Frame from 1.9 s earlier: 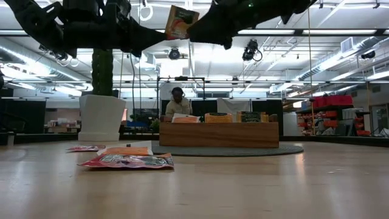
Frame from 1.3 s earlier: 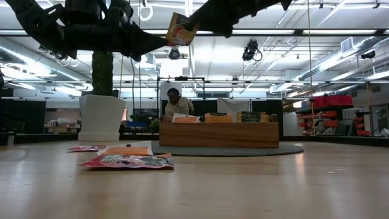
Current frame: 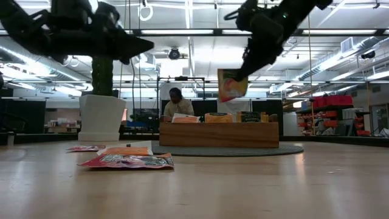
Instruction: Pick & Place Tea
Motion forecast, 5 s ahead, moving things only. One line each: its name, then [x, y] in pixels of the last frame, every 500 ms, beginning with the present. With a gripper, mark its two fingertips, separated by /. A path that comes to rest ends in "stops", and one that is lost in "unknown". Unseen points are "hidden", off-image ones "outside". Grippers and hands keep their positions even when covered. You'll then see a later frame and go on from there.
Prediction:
yellow tea packet: [233, 85] [251, 107] [256, 119] [254, 122] [254, 128] stops
red tea packet: [86, 148] [86, 148] [86, 148] [86, 148] [86, 148] [86, 148] [87, 148] [88, 148] [89, 147] [89, 143] [112, 130]
robot's left gripper: [155, 46]/[154, 45] [130, 41]/[130, 40] [130, 46]/[130, 46] [130, 50]/[130, 50] [128, 66]/[128, 65] [117, 98]/[115, 93] [93, 128]/[92, 115] [87, 148]/[86, 138] [67, 157]/[65, 144] [66, 155]/[65, 152] [100, 120]/[100, 120]
robot's right gripper: [238, 77]/[238, 77] [259, 100]/[259, 100] [263, 113]/[263, 113] [257, 110]/[258, 111] [253, 100]/[259, 103] [250, 87]/[256, 91] [242, 76]/[247, 80] stops

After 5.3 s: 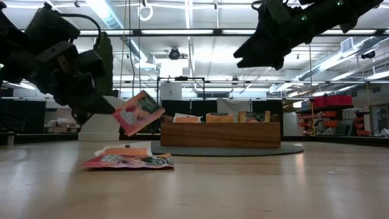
red tea packet: [139, 113] [157, 71] [161, 68] [164, 66] [174, 62] [208, 77] [219, 102] [220, 118] [220, 127] stops
robot's left gripper: [112, 113]/[112, 113] [133, 77]/[133, 77] [142, 66]/[142, 66] [143, 66]/[143, 66] [145, 68]/[144, 67] [145, 68]/[144, 66] [145, 68]/[144, 66] [145, 68]/[144, 66] [145, 68]/[144, 67] [143, 73]/[143, 71] [142, 76]/[142, 74]
robot's right gripper: [234, 57]/[237, 66] [215, 43]/[218, 56] [181, 37]/[185, 49] [168, 46]/[171, 52] [178, 56]/[178, 56] [214, 67]/[214, 67] [220, 94]/[220, 94] [221, 111]/[221, 111] [222, 114]/[222, 112] [204, 92]/[205, 94] [173, 62]/[172, 69]

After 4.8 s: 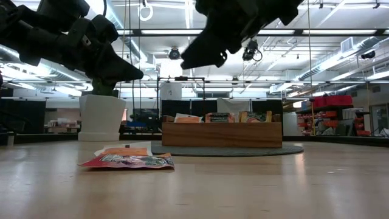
orange and white tea packet: [125, 150] [125, 150] [125, 150] [125, 150] [127, 148] [132, 138] [162, 107] [179, 87] [180, 114] [182, 117] [182, 118]
robot's left gripper: [142, 76]/[142, 74] [140, 80]/[139, 79] [124, 114]/[121, 108] [137, 142]/[130, 133] [142, 151]/[138, 147] [146, 126]/[146, 125] [165, 79]/[165, 79] [182, 71]/[182, 71] [186, 102]/[186, 102] [185, 103]/[184, 104] [182, 62]/[182, 60]
robot's right gripper: [185, 58]/[184, 67] [160, 93]/[161, 97] [177, 100]/[177, 104] [186, 109]/[186, 112] [190, 111]/[189, 114] [193, 108]/[192, 109] [199, 95]/[199, 95] [212, 105]/[212, 103] [215, 107]/[216, 105] stops

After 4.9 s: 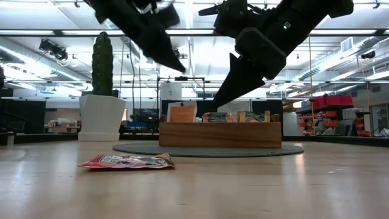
red tea packet: [129, 162] [129, 162] [129, 162] [129, 162] [126, 159] [134, 161] [144, 155] [153, 148] [157, 147] [159, 145] [167, 142]
robot's left gripper: [185, 73]/[184, 73] [158, 58]/[157, 54] [142, 67]/[139, 63] [142, 67]/[139, 62] [141, 66]/[138, 61] [141, 67]/[138, 61] [141, 67]/[137, 62] [134, 87]/[128, 77] [146, 121]/[137, 100] [154, 139]/[141, 110] [148, 132]/[147, 131]
robot's right gripper: [214, 105]/[215, 104] [204, 92]/[205, 94] [186, 77]/[187, 85] [165, 132]/[170, 132] [155, 161]/[163, 155] [167, 158]/[167, 158] [166, 122]/[166, 122] [171, 108]/[171, 108] [172, 109]/[172, 109] [172, 108]/[172, 108] [172, 106]/[172, 106]

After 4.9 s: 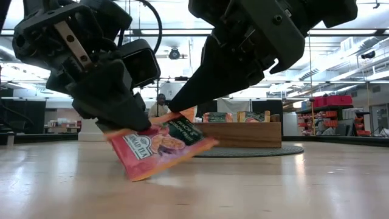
orange and white tea packet: [182, 118] [183, 122] [183, 124] [184, 125] stops
red tea packet: [160, 144] [194, 133] [208, 102] [218, 77] [225, 78] [225, 82] [221, 93] [221, 113] [223, 125] [223, 128] [222, 129]
robot's left gripper: [147, 134]/[144, 128] [180, 130]/[180, 130] [198, 87]/[198, 87] [202, 75]/[202, 75] [200, 80]/[200, 78] [175, 79]/[174, 77] [138, 71]/[136, 68] [139, 65]/[137, 63] [140, 67]/[139, 65] [143, 69]/[144, 67] [144, 72]/[146, 70]
robot's right gripper: [172, 107]/[172, 107] [196, 54]/[197, 58] [221, 54]/[223, 64] [222, 54]/[222, 61] [226, 59]/[226, 59] [228, 66]/[228, 66] [223, 81]/[223, 81] [222, 100]/[222, 100] [223, 112]/[223, 112] [217, 85]/[217, 84] [215, 73]/[217, 78]

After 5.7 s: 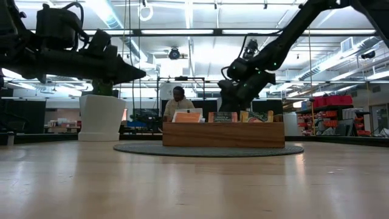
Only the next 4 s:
robot's right gripper: [215, 119]/[220, 125] [217, 130]/[223, 135] [219, 135]/[224, 136] [220, 141]/[222, 139] [215, 134]/[215, 134] [215, 134]/[217, 134] [211, 140]/[213, 139] [213, 143]/[213, 143] [211, 130]/[211, 130]

